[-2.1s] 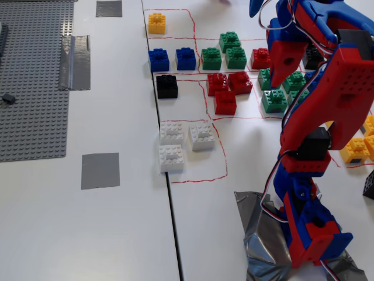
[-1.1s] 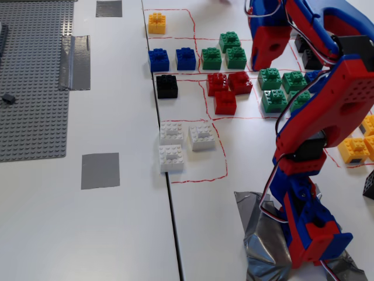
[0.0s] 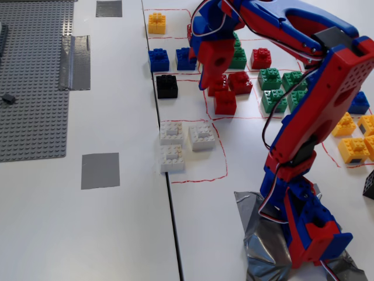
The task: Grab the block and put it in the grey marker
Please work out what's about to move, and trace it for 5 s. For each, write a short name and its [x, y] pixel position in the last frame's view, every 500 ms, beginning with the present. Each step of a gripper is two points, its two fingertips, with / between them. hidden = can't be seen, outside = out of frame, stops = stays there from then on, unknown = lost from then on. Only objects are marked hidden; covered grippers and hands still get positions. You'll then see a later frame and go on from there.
black block: [167, 87] [167, 87] [167, 87] [167, 87] [167, 87] [166, 90] [161, 86] [162, 71] [151, 70] [129, 85] [114, 122]
right gripper: [201, 90]/[199, 79] [193, 91]/[190, 78] [185, 93]/[181, 77] [177, 94]/[172, 76] [174, 102]/[168, 81] [169, 103]/[162, 84] [167, 98]/[157, 81] [173, 82]/[157, 64] [166, 80]/[140, 63] [145, 93]/[113, 84] [131, 128]/[99, 122]
left gripper: outside outside outside [256, 9]/[254, 6] [247, 13]/[245, 9] [242, 16]/[240, 11] [215, 10]/[212, 6] outside outside outside outside

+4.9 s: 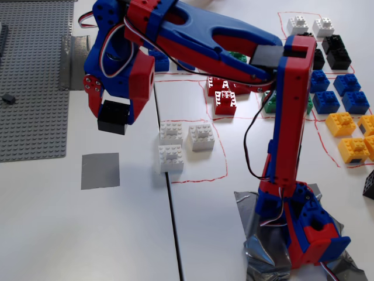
black block: [113, 117] [118, 140] [112, 154] [111, 166] [106, 169] [101, 173] stops
yellow block: hidden hidden [157, 24] [157, 26] hidden hidden hidden [109, 5] stops
right gripper: [130, 124]/[98, 118] [134, 146]/[103, 139] [128, 160]/[99, 151] [127, 160]/[102, 152] [125, 139]/[108, 132] [122, 117]/[113, 112] [164, 90]/[159, 85] [234, 59]/[231, 54] [265, 51]/[262, 45] [268, 58]/[266, 52] [272, 65]/[270, 59]
left gripper: outside [149, 14]/[161, 9] [152, 30]/[164, 18] [155, 37]/[164, 20] outside outside outside [110, 10]/[109, 1] outside outside outside

